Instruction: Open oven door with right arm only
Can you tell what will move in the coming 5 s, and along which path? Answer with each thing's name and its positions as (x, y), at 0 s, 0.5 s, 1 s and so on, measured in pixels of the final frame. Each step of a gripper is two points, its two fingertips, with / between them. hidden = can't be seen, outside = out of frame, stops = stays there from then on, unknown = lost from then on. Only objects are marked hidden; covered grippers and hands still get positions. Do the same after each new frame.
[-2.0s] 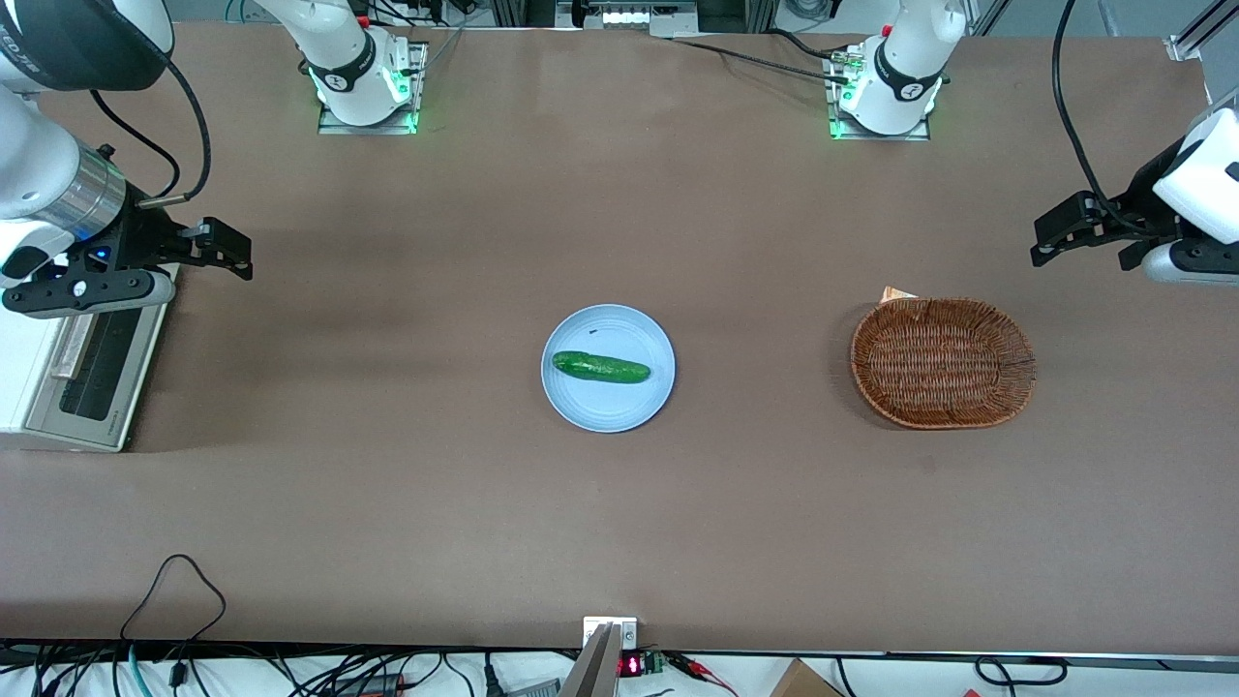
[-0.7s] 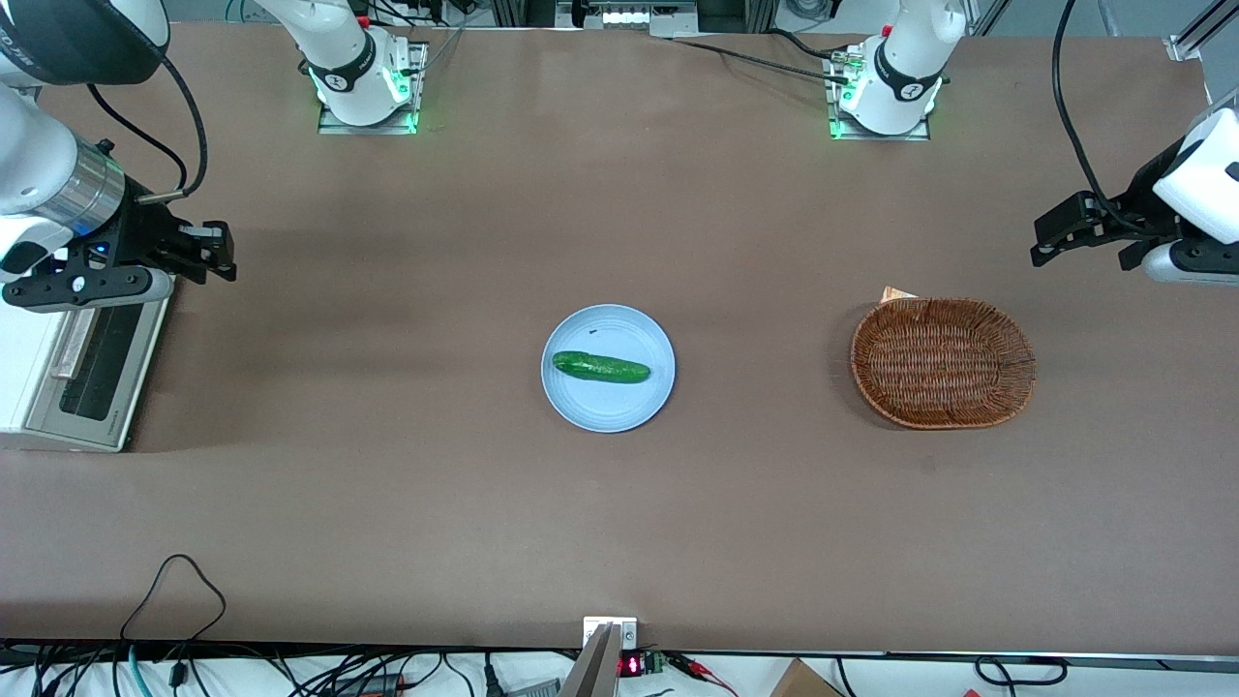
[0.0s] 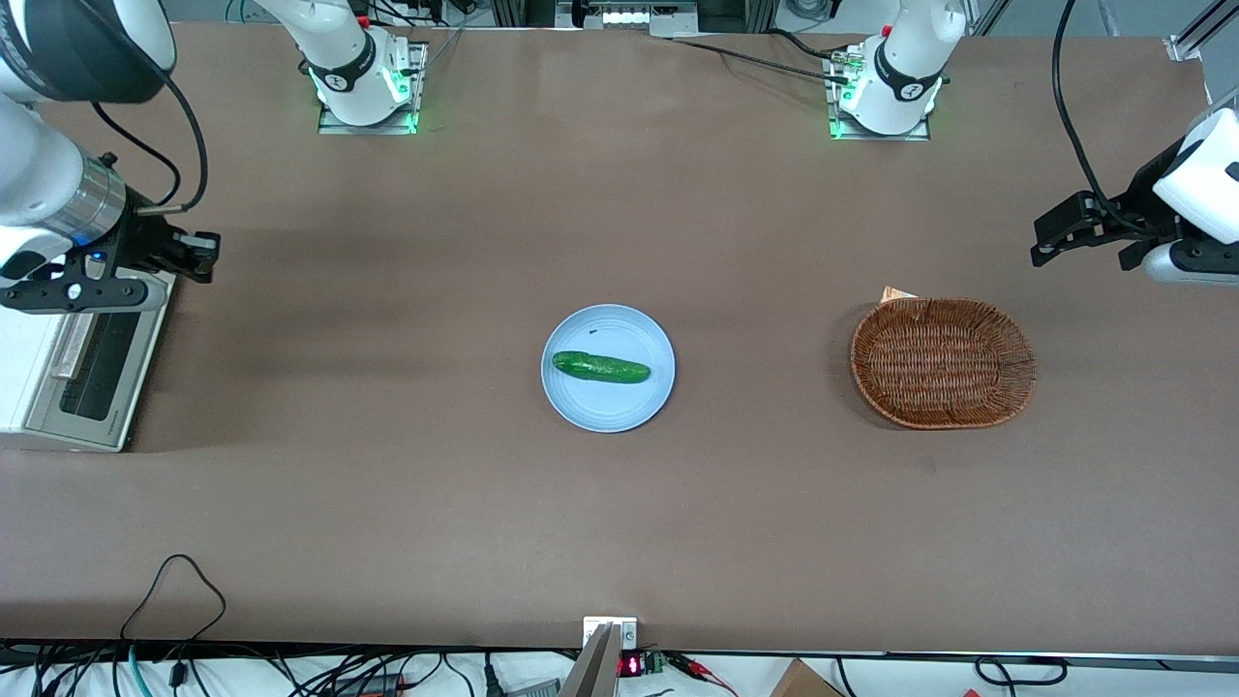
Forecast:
oven door with glass window: (110, 358) (110, 358) (110, 358) (110, 358) (110, 358) (110, 358) (114, 358) (123, 356) (135, 356) (148, 356) (161, 359)
left gripper: (209, 281)/(215, 254) (133, 323)/(140, 298) (83, 352)/(90, 326) (77, 353)/(84, 330) (74, 354)/(80, 333) (73, 353)/(77, 336) (82, 352)/(86, 336) (100, 351)/(104, 335) (127, 351)/(131, 336) (154, 352)/(157, 337) (181, 357)/(185, 342)

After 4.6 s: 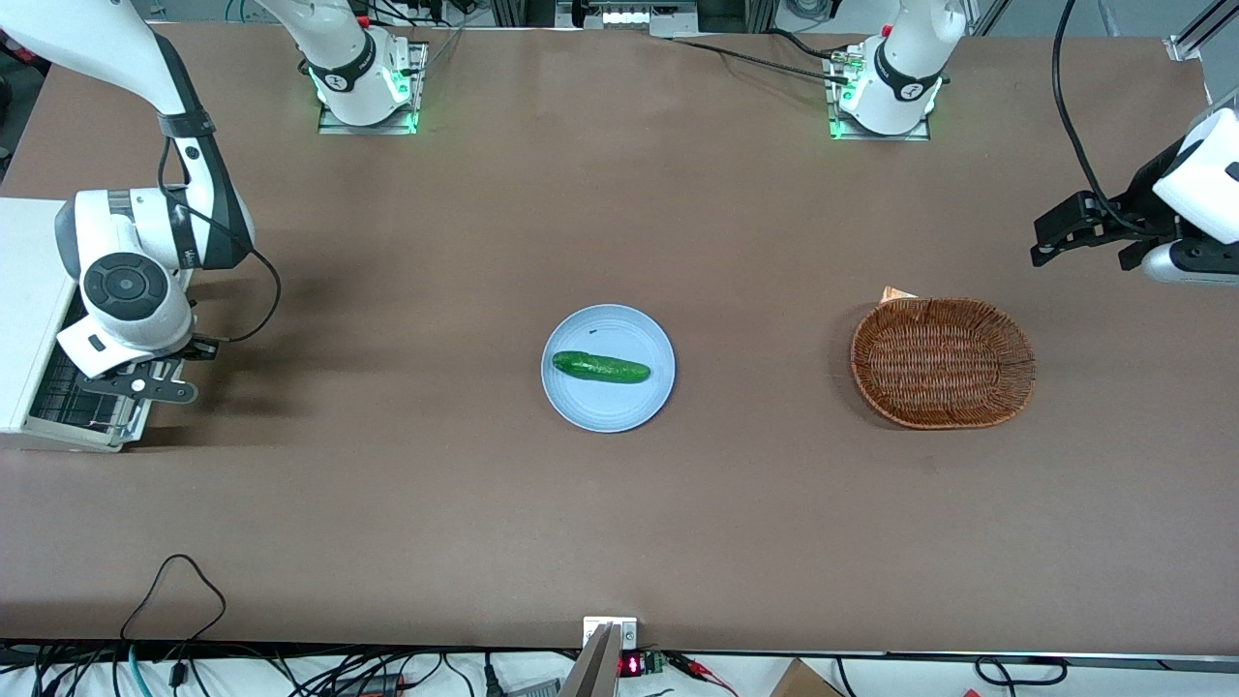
oven door with glass window: (149, 356) (162, 360) (174, 363) (181, 364) stops
left gripper: (157, 352)/(161, 337) (185, 358)/(189, 342) (210, 364)/(214, 348) (226, 369)/(229, 353) (235, 372)/(239, 357) (239, 374)/(243, 358) (249, 374)/(253, 356) (256, 361)/(260, 339) (243, 305)/(248, 280) (217, 255)/(217, 236) (231, 250)/(231, 235)

